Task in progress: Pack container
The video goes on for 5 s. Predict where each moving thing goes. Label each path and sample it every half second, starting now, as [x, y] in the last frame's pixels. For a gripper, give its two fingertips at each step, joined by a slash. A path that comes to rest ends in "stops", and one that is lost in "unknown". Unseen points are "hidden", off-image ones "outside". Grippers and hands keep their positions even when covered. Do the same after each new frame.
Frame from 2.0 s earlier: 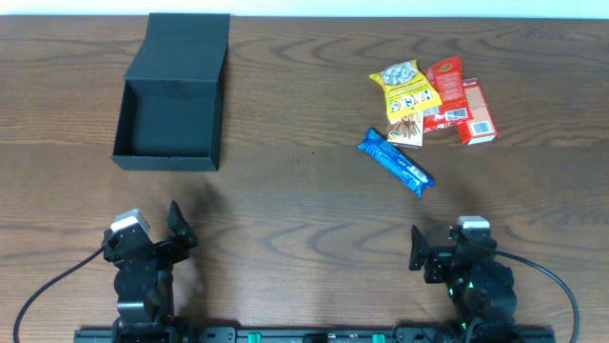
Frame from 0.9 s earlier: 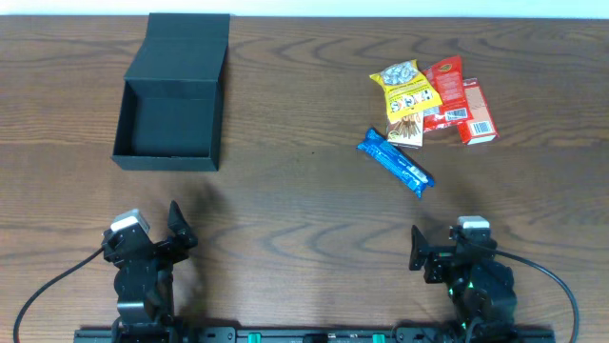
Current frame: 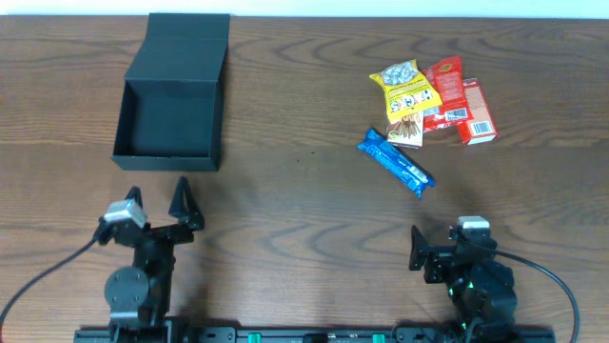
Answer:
black box with open lid: [172, 93] [172, 93] [172, 93] [172, 93] [183, 93] [232, 93] [282, 94] [302, 94] stops
robot's left gripper: [138, 186]/[183, 177] [157, 127]/[205, 124] [191, 122]/[227, 121] [211, 138]/[217, 138] [226, 133]/[226, 133] [295, 137]/[296, 137] [344, 140]/[344, 140] [336, 137]/[360, 136] [264, 95]/[289, 95] [232, 118]/[262, 120] [250, 137]/[259, 138]

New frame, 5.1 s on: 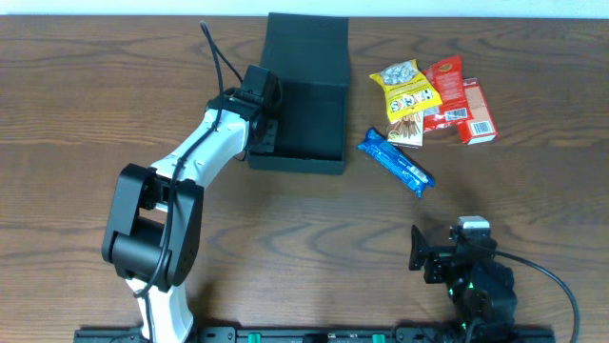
black box with open lid: [302, 94] [306, 109] [308, 115] [310, 119] [312, 123] stops
robot's left gripper: [253, 138]/[258, 139] [255, 159]/[256, 159] [264, 179]/[265, 179] [257, 170]/[279, 170] [199, 36]/[246, 30] [192, 49]/[240, 52] [199, 58]/[246, 64] [198, 69]/[245, 75] [196, 76]/[245, 83] [196, 76]/[246, 84] [178, 76]/[229, 81]
robot's right gripper: [415, 227]/[462, 224] [415, 227]/[462, 224] [415, 227]/[462, 224] [415, 227]/[462, 224] [415, 227]/[462, 224] [427, 196]/[455, 209] [445, 158]/[479, 173] [409, 138]/[451, 128] [386, 168]/[418, 144] [382, 163]/[409, 143] [379, 161]/[401, 145]

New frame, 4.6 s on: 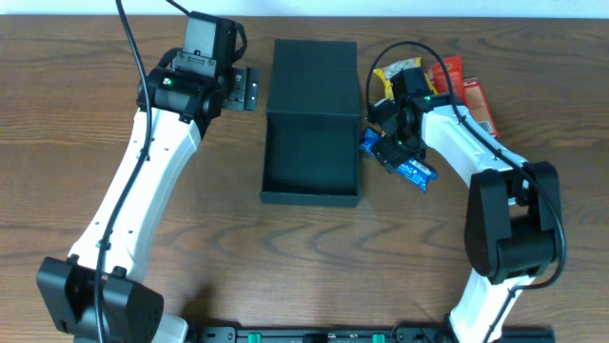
blue snack bar: [398, 159] [397, 160] [396, 161] [394, 157] [388, 130] [353, 129] [308, 162] [311, 177] [312, 181] stops
robot's left gripper: [195, 76]/[245, 83] [178, 76]/[229, 81] [178, 76]/[229, 81] [173, 76]/[224, 80] [173, 76]/[224, 80] [117, 83]/[170, 80] [103, 86]/[156, 83] [104, 84]/[157, 81] [103, 81]/[156, 78] [103, 80]/[156, 78] [112, 80]/[162, 78]
robot's right gripper: [382, 162]/[406, 144] [377, 160]/[400, 144] [378, 162]/[395, 150] [378, 161]/[393, 151] [382, 141]/[396, 133] [307, 140]/[317, 125] [293, 170]/[299, 154] [297, 186]/[303, 171] [295, 189]/[303, 169] [297, 174]/[299, 168] [351, 118]/[372, 109]

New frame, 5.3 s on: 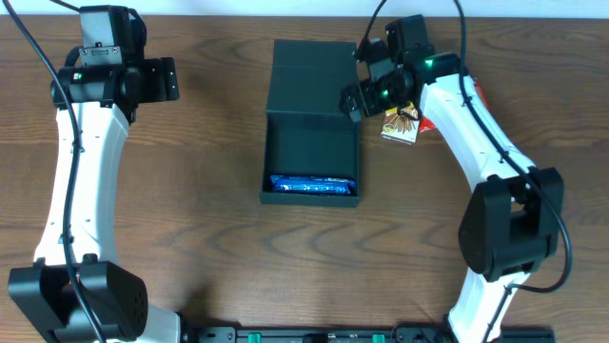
yellow candy bag: [407, 84] [407, 84] [419, 74] [387, 48] [339, 100] [298, 140] [293, 157] stops
robot's left gripper: [116, 80]/[166, 78] [119, 80]/[169, 78] [120, 80]/[169, 78] [120, 80]/[169, 76] [114, 81]/[164, 77] [94, 85]/[144, 78] stops
robot's right gripper: [343, 102]/[381, 89] [382, 79]/[422, 70] [411, 77]/[423, 75] [392, 41]/[397, 40] [318, 111]/[323, 110] [295, 141]/[299, 141] [276, 150]/[308, 151] [288, 127]/[288, 127] [290, 165]/[290, 165] [289, 152]/[289, 152] [436, 65]/[468, 64]

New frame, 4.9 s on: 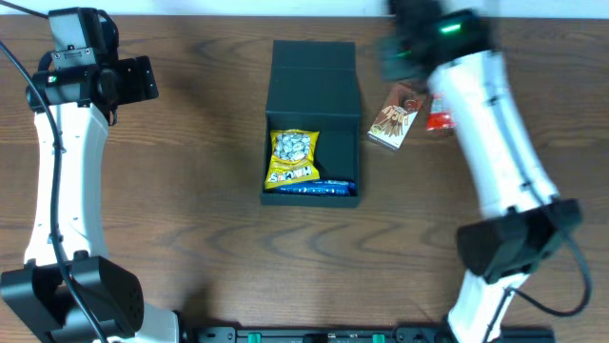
red snack bag: [453, 96] [453, 96] [452, 94] [424, 82] [375, 99] [328, 137] [331, 147] [332, 153] [334, 160] stops
robot's left gripper: [95, 86]/[144, 78] [98, 85]/[148, 78] [101, 87]/[150, 79] [100, 83]/[149, 75] [100, 81]/[149, 74] [100, 81]/[149, 74] [100, 81]/[149, 74] [100, 81]/[149, 74] [101, 84]/[149, 77] [101, 85]/[150, 77] [107, 89]/[154, 82]
robot's right gripper: [411, 60]/[427, 58] [437, 88]/[479, 91] [446, 100]/[462, 100] [453, 76]/[463, 76] [344, 105]/[352, 105] [328, 151]/[334, 151] [318, 150]/[350, 149] [333, 118]/[333, 118] [339, 178]/[339, 178] [346, 163]/[346, 163] [352, 190]/[352, 190]

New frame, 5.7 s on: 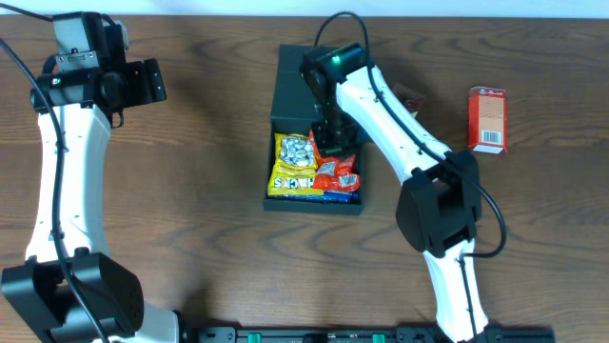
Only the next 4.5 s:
robot's left gripper: [109, 87]/[156, 80] [109, 86]/[156, 79] [108, 85]/[156, 77] [109, 84]/[156, 77] [114, 83]/[160, 76] [183, 97]/[221, 96] [210, 94]/[250, 97] stops
robot's right gripper: [340, 158]/[340, 158] [333, 163]/[333, 163] [331, 143]/[331, 143] [342, 154]/[342, 154] [338, 154]/[338, 154] [358, 89]/[382, 87] [382, 99]/[422, 115] [379, 106]/[415, 125] [382, 118]/[406, 129] [377, 93]/[406, 100]

